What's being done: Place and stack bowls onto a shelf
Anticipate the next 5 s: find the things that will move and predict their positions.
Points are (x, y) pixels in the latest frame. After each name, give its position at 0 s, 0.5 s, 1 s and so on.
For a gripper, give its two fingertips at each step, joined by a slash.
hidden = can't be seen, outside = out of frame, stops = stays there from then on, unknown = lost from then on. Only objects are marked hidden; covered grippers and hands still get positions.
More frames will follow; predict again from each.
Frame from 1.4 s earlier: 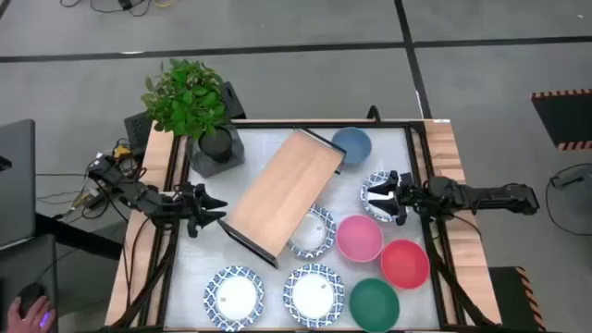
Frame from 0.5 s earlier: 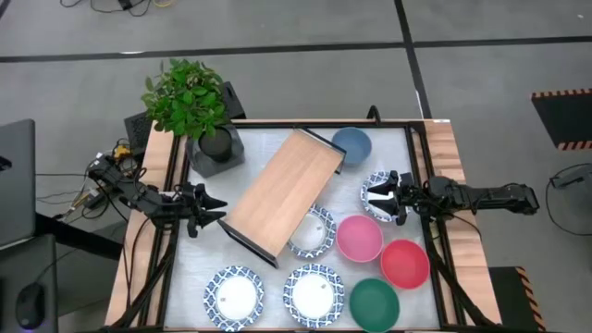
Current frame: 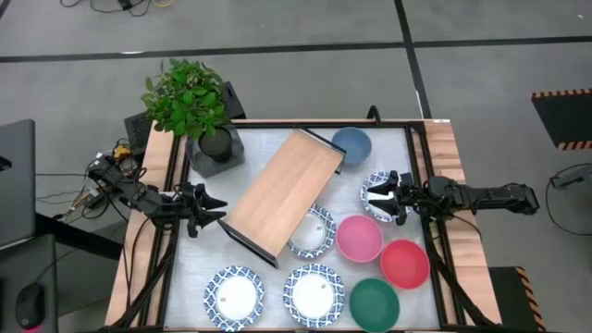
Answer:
blue patterned paper plate: (387, 196) (387, 196) (387, 196) (387, 196) (387, 196) (387, 196) (387, 196) (387, 196) (387, 194) (386, 185) (386, 175)
robot's left gripper: (227, 204)/(226, 213) (227, 202)/(226, 211) (221, 184)/(219, 188) (207, 165)/(202, 167) (190, 141)/(184, 143) (195, 145)/(191, 147) (200, 148)/(198, 151) (203, 151)/(201, 154) stops
robot's right gripper: (368, 201)/(367, 190) (368, 201)/(367, 190) (370, 196)/(367, 191) (370, 182)/(368, 182) (395, 152)/(390, 148) (401, 158)/(414, 151) (398, 179)/(409, 172) (397, 182)/(409, 176) (399, 188)/(410, 182) (406, 188)/(407, 187) (405, 172)/(405, 172)

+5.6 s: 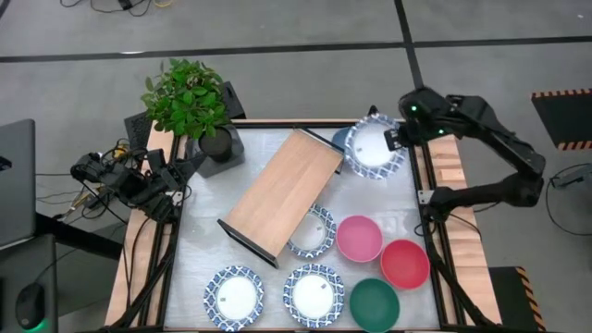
blue patterned paper plate: (375, 147) (310, 170) (280, 203) (279, 212) (274, 214) (268, 215) (271, 210) stops
pink bowl: (359, 238) (359, 238) (359, 238) (359, 238) (359, 238) (359, 238) (359, 238) (359, 238) (359, 238) (367, 224) (376, 211)
robot's right gripper: (393, 140)/(393, 140) (324, 158)/(324, 158) (291, 186)/(292, 185) (290, 194)/(291, 193) (287, 198)/(288, 196) (280, 196)/(284, 188) (304, 190)/(309, 180) (345, 199)/(352, 188) (347, 218)/(353, 208) (363, 218)/(367, 207) (388, 199)/(395, 190)

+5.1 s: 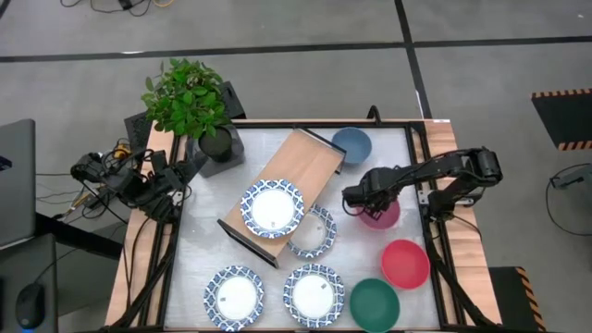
blue patterned paper plate: (309, 230) (309, 230) (309, 230) (308, 232) (304, 237) (307, 237) (313, 235) (332, 237) (329, 227) (300, 210) (282, 204)
robot's left gripper: (207, 156)/(206, 157) (206, 156)/(206, 157) (207, 156)/(206, 157) (208, 157)/(207, 158) (211, 163)/(210, 165) stops
robot's right gripper: (388, 198)/(395, 189) (353, 196)/(360, 187) (334, 218)/(339, 208) (332, 234)/(338, 224) (323, 226)/(332, 220) (324, 226)/(331, 221) (330, 227)/(330, 227) (352, 223)/(352, 223) (347, 227)/(347, 227) (308, 200)/(308, 200) (296, 192)/(296, 192)

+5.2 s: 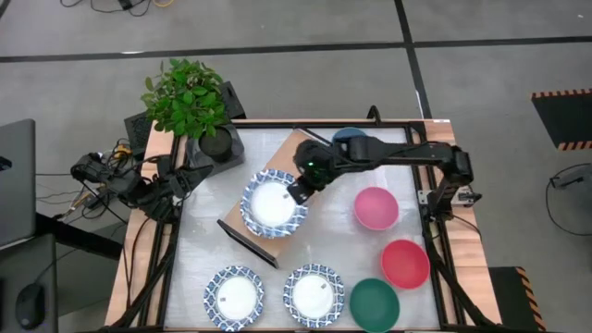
blue patterned paper plate: (314, 296) (314, 296) (314, 296) (314, 296) (314, 296) (314, 296) (316, 293) (317, 285) (322, 275) (321, 252) (302, 217)
robot's right gripper: (295, 192)/(296, 192) (294, 194)/(296, 192) (290, 195)/(296, 190) (332, 217)/(339, 209) (335, 262)/(343, 251) (331, 272)/(339, 261) (330, 275)/(336, 266) (331, 269)/(331, 269) (338, 254)/(338, 254) (350, 247)/(350, 247) (322, 195)/(323, 194)

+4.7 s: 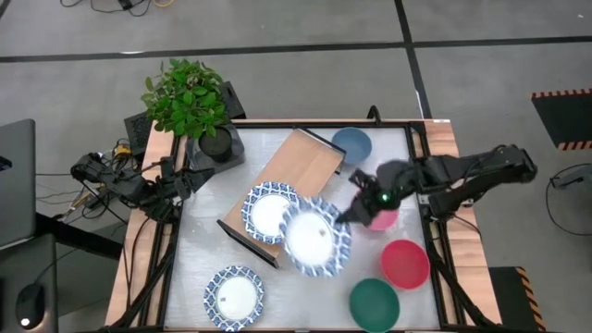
blue patterned paper plate: (315, 237) (293, 204) (287, 205) (281, 206) (276, 206) (276, 206) (276, 206) (276, 206) (276, 206) (271, 209) (269, 213)
robot's left gripper: (214, 168)/(215, 171) (214, 168)/(215, 171) (214, 168)/(215, 171) (215, 168)/(215, 171) (215, 168)/(215, 171) (214, 168)/(215, 171) (214, 167)/(214, 170) (214, 167)/(214, 170) (214, 167)/(215, 170) (214, 167)/(215, 170) (221, 192)/(218, 196)
robot's right gripper: (336, 221)/(336, 221) (313, 189)/(313, 189) (301, 187)/(302, 186) (295, 188)/(297, 186) (296, 184)/(301, 180) (306, 184)/(307, 184) (302, 187)/(302, 187) (301, 178)/(301, 178) (299, 186)/(299, 186) (299, 188)/(300, 188) (295, 194)/(295, 193)

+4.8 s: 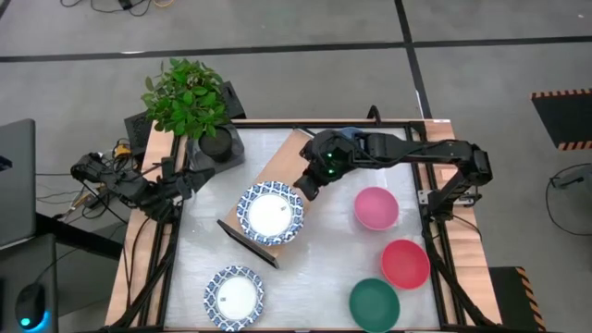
blue patterned paper plate: (234, 298) (234, 298) (234, 298) (234, 298) (234, 298) (228, 301) (220, 311) (230, 248) (245, 197) (251, 190) (252, 184)
robot's left gripper: (215, 169)/(215, 171) (221, 239)/(218, 243) (204, 273)/(207, 280) (214, 269)/(219, 276) (213, 278)/(219, 284) (214, 287)/(215, 287) (201, 321)/(201, 321) (216, 222)/(216, 222) (224, 192)/(224, 192) (227, 183)/(227, 183) (227, 177)/(227, 177)
robot's right gripper: (294, 187)/(294, 186) (301, 201)/(302, 199) (306, 203)/(307, 202) (307, 205)/(309, 201) (311, 209)/(313, 204) (311, 208)/(313, 203) (312, 208)/(313, 203) (309, 209)/(310, 203) (300, 177)/(299, 169) (282, 177)/(284, 166) (279, 173)/(282, 162)

